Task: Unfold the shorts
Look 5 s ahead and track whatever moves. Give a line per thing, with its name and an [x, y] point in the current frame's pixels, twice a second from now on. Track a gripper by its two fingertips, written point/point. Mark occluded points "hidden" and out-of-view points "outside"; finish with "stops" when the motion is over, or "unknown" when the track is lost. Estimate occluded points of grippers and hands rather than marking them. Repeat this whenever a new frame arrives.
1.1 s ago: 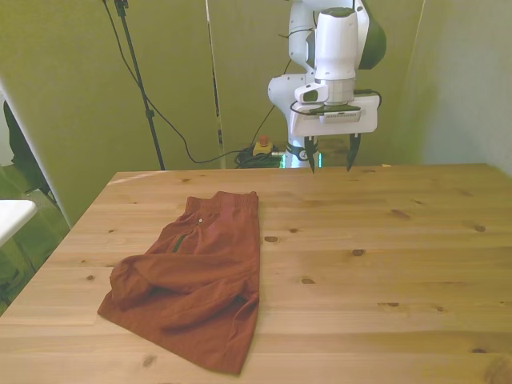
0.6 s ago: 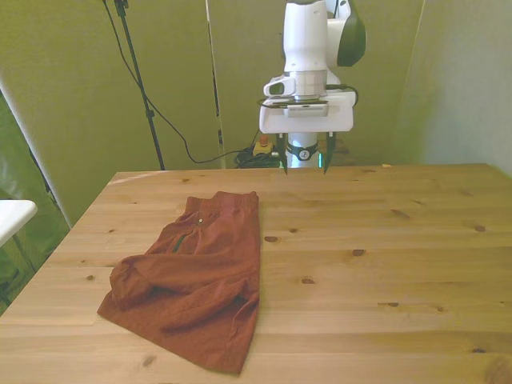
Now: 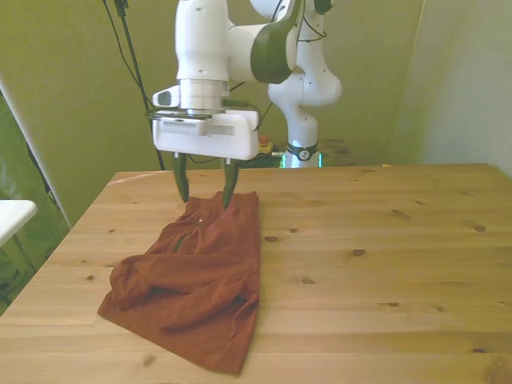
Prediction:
rust-red shorts: [197, 285] [197, 285] [197, 285] [197, 285] [197, 285] [197, 285] [198, 285] [215, 285] [229, 285] [237, 285] [244, 285]
gripper: [197, 196]/[233, 202] [131, 234]/[162, 241] [120, 269]/[147, 279] [124, 286]/[151, 296] [130, 290]/[147, 296] [135, 292]/[141, 294] [151, 282]/[151, 282] [314, 259]/[314, 259] [356, 256]/[356, 256] [378, 259]/[378, 259] [389, 255]/[389, 255]

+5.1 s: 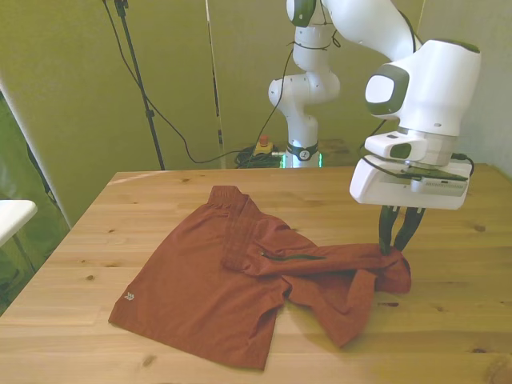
rust-red shorts: [245, 285] [245, 285] [245, 285] [245, 285] [245, 285] [245, 285] [245, 285] [245, 285] [246, 283] [258, 270] [277, 252]
gripper: [388, 251]/[392, 251] [330, 208]/[350, 210] [229, 217]/[267, 215] [200, 242]/[238, 232] [206, 267]/[244, 254] [215, 269]/[246, 258] [227, 267]/[241, 262] [236, 263]/[237, 263] [276, 209]/[276, 209] [312, 170]/[312, 170] [324, 162]/[324, 162]

